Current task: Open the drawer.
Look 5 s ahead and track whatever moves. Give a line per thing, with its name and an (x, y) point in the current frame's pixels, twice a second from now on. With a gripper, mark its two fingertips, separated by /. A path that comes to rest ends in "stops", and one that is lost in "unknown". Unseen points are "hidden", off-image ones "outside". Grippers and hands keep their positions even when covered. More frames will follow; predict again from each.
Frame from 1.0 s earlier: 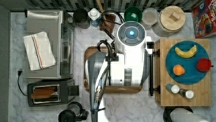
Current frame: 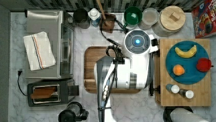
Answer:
gripper: (138, 59)/(123, 52) (146, 63)/(130, 62) (158, 64)/(142, 64) (164, 66)/(148, 67) (160, 60)/(144, 61) (159, 59)/(144, 60) (158, 65)/(143, 65) (156, 68)/(142, 69) (154, 68)/(140, 68) (154, 69)/(140, 66) (150, 68)/(137, 64)

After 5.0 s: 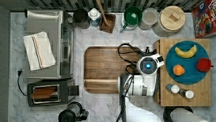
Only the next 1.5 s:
wooden drawer with black handle: (176, 72) (163, 72) (151, 72) (147, 72)
gripper: (150, 68)/(137, 64) (132, 68)/(119, 66) (119, 68)/(106, 67) (118, 68)/(104, 67)

